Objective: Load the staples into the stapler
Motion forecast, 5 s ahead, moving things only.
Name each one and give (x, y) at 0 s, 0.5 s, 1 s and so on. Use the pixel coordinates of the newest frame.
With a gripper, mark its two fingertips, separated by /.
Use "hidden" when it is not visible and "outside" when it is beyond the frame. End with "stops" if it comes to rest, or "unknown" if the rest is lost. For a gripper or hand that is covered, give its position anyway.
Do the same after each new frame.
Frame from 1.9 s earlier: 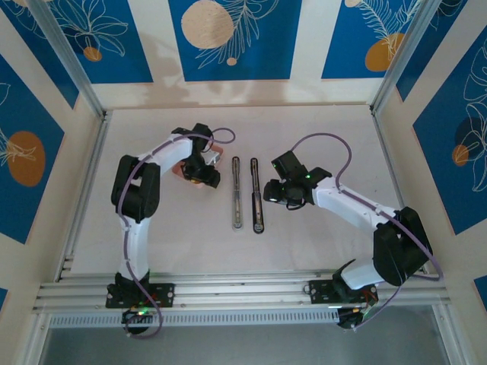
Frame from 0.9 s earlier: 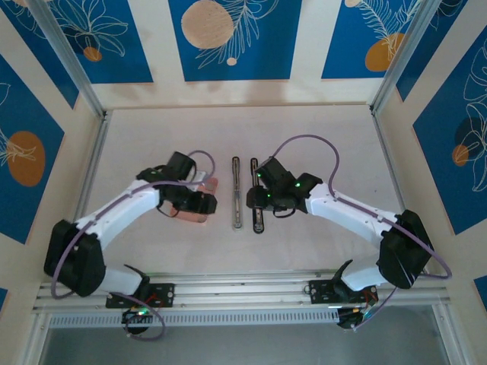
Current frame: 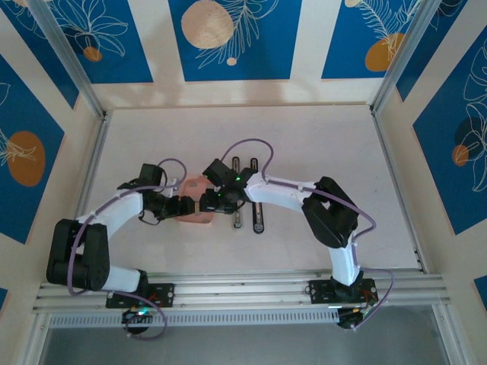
robot's left gripper: (177, 214)/(193, 211) (176, 217)/(192, 212) (159, 214)/(172, 199) (153, 215)/(163, 197) stops
robot's right gripper: (205, 209)/(217, 210) (202, 199)/(214, 199) (188, 191)/(197, 183) (192, 202)/(197, 192) (190, 200)/(193, 190) (192, 197)/(194, 193) (193, 194)/(195, 191) (194, 188)/(202, 184) (191, 198)/(199, 192) (194, 198)/(200, 194) (197, 196)/(200, 194)

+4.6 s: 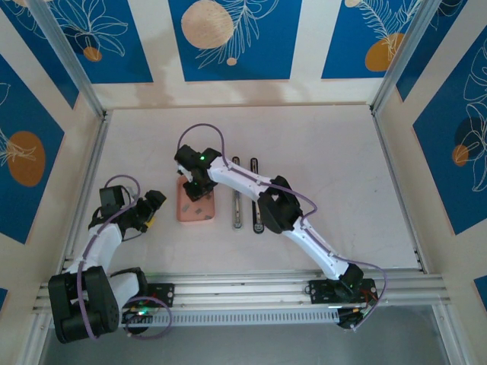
robot's left gripper: (154, 216)/(164, 199) (154, 217)/(165, 200) (152, 209)/(163, 195) (173, 203)/(188, 195) (177, 202)/(195, 196) (178, 200)/(195, 194) stops
robot's right gripper: (195, 198)/(200, 194) (197, 196)/(199, 194) (206, 182)/(208, 181) (253, 201)/(255, 200) (261, 215)/(263, 215) (260, 215)/(262, 215) stops

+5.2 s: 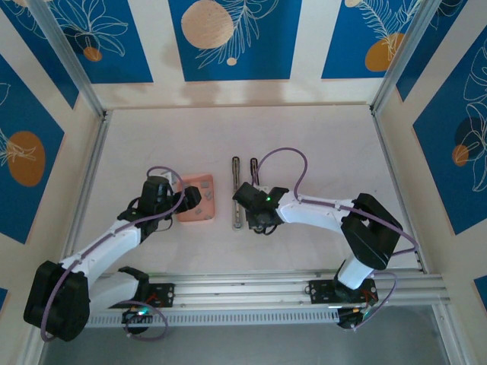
robot's left gripper: (181, 199)/(198, 193) (182, 199)/(199, 194) (182, 199)/(199, 194) (182, 199)/(199, 194) (188, 199)/(204, 194) (204, 199)/(218, 196) (246, 213)/(256, 212) (255, 216)/(264, 215) (255, 220)/(263, 218) stops
robot's right gripper: (259, 219)/(261, 218) (258, 219)/(262, 218) (258, 219)/(264, 218) (259, 218)/(265, 217) (257, 205)/(267, 205) (258, 210)/(268, 211) (277, 209)/(286, 213) (280, 214)/(289, 218) stops

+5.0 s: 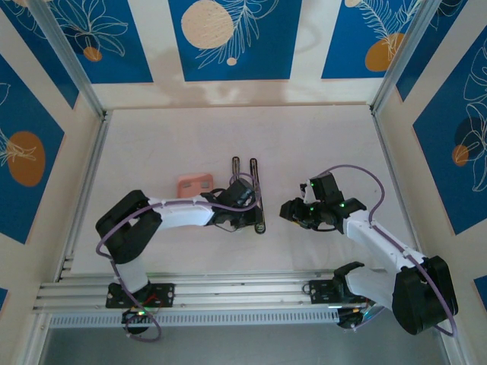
robot's left gripper: (257, 221)/(261, 220) (258, 220)/(261, 219) (259, 219)/(260, 219) (260, 217)/(261, 217) (259, 217)/(260, 217) (266, 209)/(267, 208) (275, 202)/(275, 202) (277, 202)/(277, 201) (277, 203)/(278, 202) (277, 203)/(278, 202) (269, 211)/(274, 204)
robot's right gripper: (281, 214)/(289, 218) (281, 213)/(289, 217) (281, 213)/(289, 217) (281, 212)/(289, 216) (282, 214)/(289, 218) (279, 210)/(286, 213) (279, 212)/(286, 213) (278, 215)/(286, 214) (276, 208)/(283, 207) stops

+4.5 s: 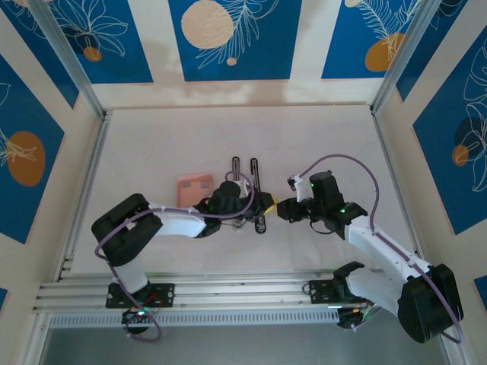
staple strip: (278, 205) hidden hidden hidden hidden hidden hidden (281, 224) stops
robot's left gripper: (277, 203)/(278, 202) (269, 211)/(275, 204) (248, 208)/(256, 201) (225, 206)/(234, 199) (219, 208)/(229, 200) (210, 208)/(221, 200) (200, 209)/(213, 204) stops
robot's right gripper: (276, 207)/(279, 206) (278, 207)/(280, 206) (278, 214)/(281, 214) (280, 221)/(283, 221) (279, 226)/(284, 227) (277, 218)/(286, 219) (278, 217)/(286, 217) (277, 218)/(285, 218) stops

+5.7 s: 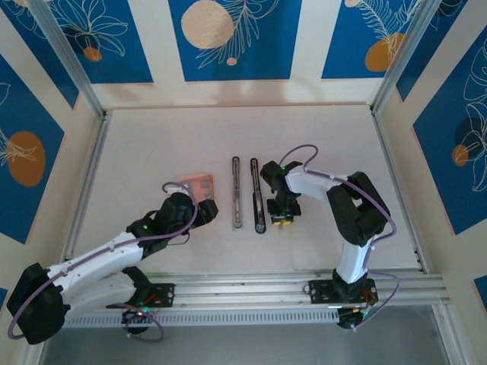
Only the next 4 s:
staple strip: (280, 227) (280, 230) hidden hidden hidden hidden hidden hidden (261, 216)
robot's right gripper: (278, 223)/(283, 223) (281, 222)/(283, 222) (271, 216)/(274, 215) (261, 215)/(263, 215) (260, 216)/(262, 215) (260, 217)/(263, 217) (262, 218)/(264, 218) (261, 218)/(266, 218) (262, 210)/(270, 210)

